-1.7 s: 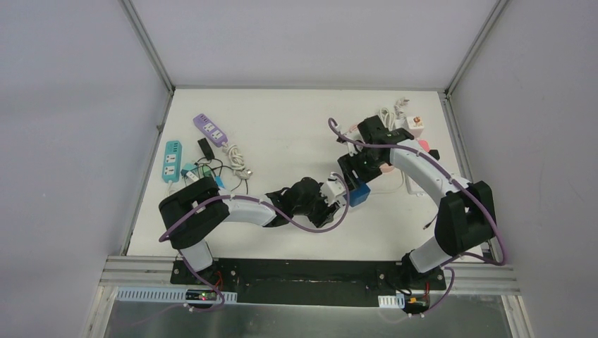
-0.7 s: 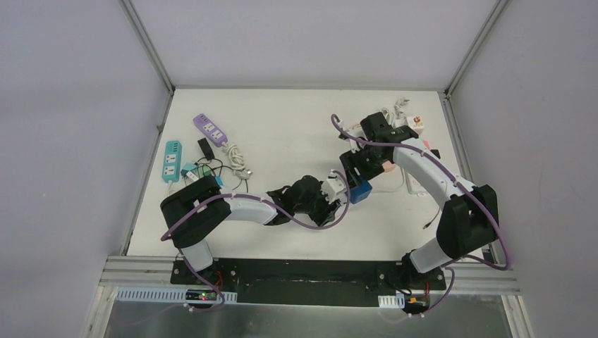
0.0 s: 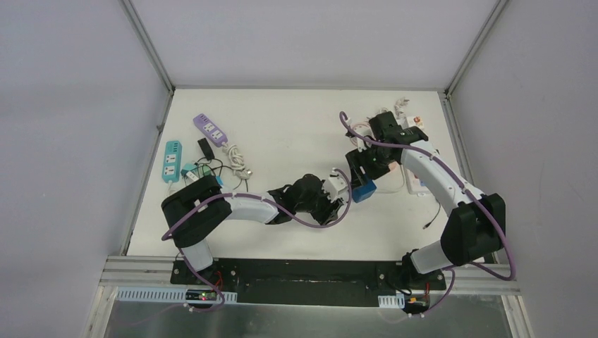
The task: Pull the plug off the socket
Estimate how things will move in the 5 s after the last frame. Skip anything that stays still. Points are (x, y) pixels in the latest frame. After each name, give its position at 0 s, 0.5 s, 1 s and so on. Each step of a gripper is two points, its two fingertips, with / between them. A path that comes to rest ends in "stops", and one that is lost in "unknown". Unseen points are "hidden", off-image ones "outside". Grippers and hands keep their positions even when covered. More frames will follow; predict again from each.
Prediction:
robot's right gripper: (353, 186)/(366, 180) (345, 184)/(357, 175) (354, 185)/(366, 179) (343, 182)/(355, 173) (356, 182)/(368, 177) (346, 180)/(358, 172) (356, 183)/(368, 178) (348, 182)/(360, 175) (357, 185)/(370, 181) (352, 183)/(365, 176) (359, 182)/(373, 177)

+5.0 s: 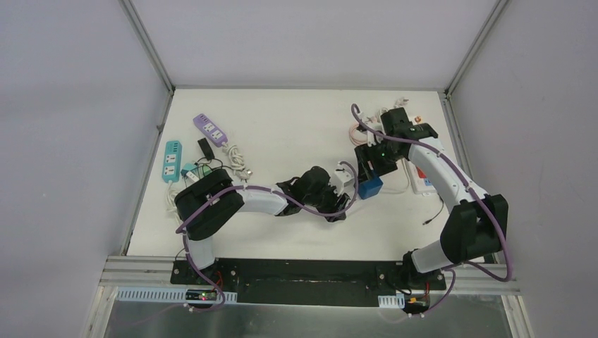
blue cube plug adapter: (370, 187) (368, 186) (365, 185) (363, 184) (361, 183) (359, 181) (354, 181) stops
robot's left gripper: (338, 207)/(344, 216) (337, 207)/(343, 216) (337, 207)/(343, 215) (336, 205)/(342, 214) (326, 198)/(339, 214) (314, 180)/(331, 201) (321, 173)/(334, 199) (334, 166)/(344, 194) (340, 166)/(350, 192) (347, 170)/(353, 185) (347, 173)/(353, 188)
robot's right gripper: (359, 181)/(372, 176) (359, 181)/(372, 176) (355, 181)/(368, 175) (355, 183)/(367, 178) (360, 181)/(372, 179) (357, 173)/(366, 175) (351, 170)/(358, 174) (348, 171)/(354, 175) stops

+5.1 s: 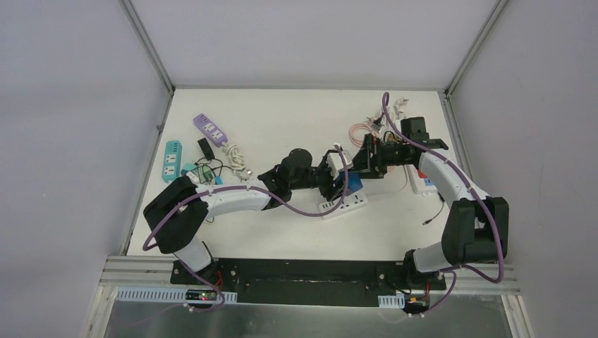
blue cube plug adapter: (349, 182) (332, 184) (305, 182) (278, 183) (261, 183) (252, 155) (240, 126) (232, 119) stops
robot's left gripper: (346, 173)/(352, 187) (329, 177)/(338, 189) (298, 175)/(310, 180) (269, 180)/(283, 182) (253, 185)/(268, 185) (244, 149)/(259, 146) (233, 118)/(248, 115) (223, 116)/(236, 113) (220, 119)/(239, 113) (213, 108)/(238, 102) (207, 124)/(234, 118)
robot's right gripper: (344, 171)/(354, 176) (346, 172)/(354, 177) (348, 173)/(356, 177) (348, 173)/(357, 177) (349, 173)/(357, 177) (349, 173)/(357, 176) (352, 171)/(361, 174) (355, 170)/(365, 172) (356, 169)/(366, 172) (361, 170)/(372, 171) (383, 161)/(399, 162)

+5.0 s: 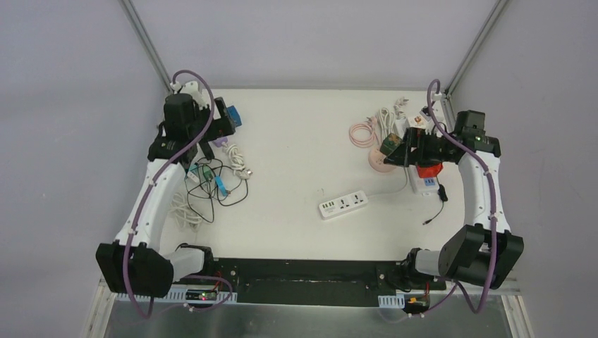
bundled white power cord: (384, 122) (384, 122) (384, 122) (384, 122) (382, 124) (379, 125) (378, 127) (393, 109) (403, 113) (392, 144) (384, 172)
robot's left gripper: (209, 127)/(235, 121) (258, 150)/(279, 155) (258, 148)/(279, 149) (258, 150)/(278, 147) (265, 151)/(286, 146) (266, 149)/(286, 144) (266, 148)/(286, 144) (272, 149)/(293, 147) (280, 151)/(301, 154) (290, 155)/(311, 163) (316, 181)/(331, 200)
robot's right gripper: (385, 161)/(401, 161) (394, 146)/(412, 146) (387, 118)/(402, 115) (390, 118)/(398, 117) (389, 119)/(398, 117) (384, 121)/(396, 118) (383, 121)/(384, 121) (399, 97)/(399, 97) (412, 92)/(413, 92) (391, 132)/(392, 132) (379, 159)/(379, 159)

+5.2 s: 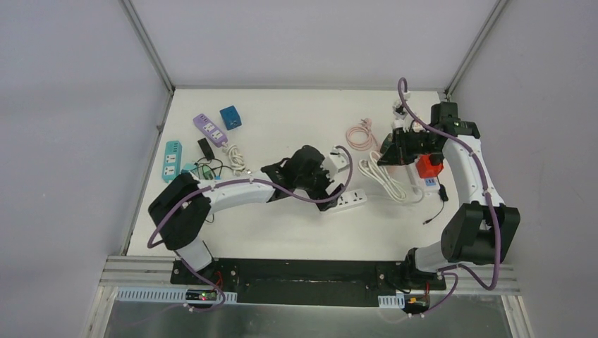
white power strip: (342, 201) (342, 201) (341, 200) (306, 179) (273, 165) (262, 164) (261, 163) (261, 155) (255, 148) (253, 151) (252, 153)
bundled white power cord: (384, 177) (389, 176) (388, 176) (363, 151) (306, 110) (273, 104) (272, 110) stops
robot's left gripper: (326, 183)/(339, 204) (338, 187)/(346, 210) (338, 195)/(341, 204) (304, 183)/(313, 191) (268, 166)/(280, 166) (261, 162)/(272, 159) (259, 165)/(269, 161) (260, 157)/(271, 152) (249, 152)/(260, 148) (240, 143)/(261, 137) (234, 135)/(262, 131)
robot's right gripper: (379, 162)/(380, 162) (382, 162)/(383, 161) (381, 162)/(382, 162) (362, 140)/(362, 140) (300, 93)/(301, 93) (270, 95)/(271, 95) (260, 108)/(280, 104) (326, 90)/(340, 74) (373, 164)/(387, 151) (382, 170)/(398, 160) (397, 161)/(416, 154)

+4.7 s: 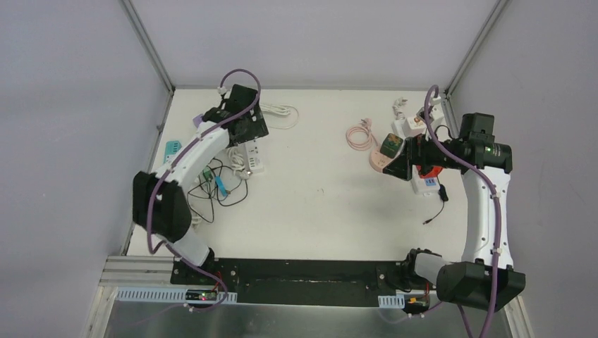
robot's left gripper: (237, 140)/(261, 133) (231, 134)/(259, 134) (237, 133)/(264, 137) (242, 129)/(268, 130) (250, 122)/(276, 124) (254, 123)/(278, 128) (260, 121)/(283, 127) (261, 122)/(285, 122) (253, 129)/(276, 126) (251, 133)/(274, 130) (253, 137)/(275, 133)
robot's right gripper: (384, 169)/(400, 160) (412, 157)/(434, 151) (426, 155)/(449, 155) (426, 154)/(447, 156) (428, 155)/(450, 156) (430, 157)/(453, 157) (432, 158)/(455, 158) (438, 140)/(461, 142) (441, 133)/(463, 138) (438, 137)/(459, 141) (434, 142)/(455, 146)

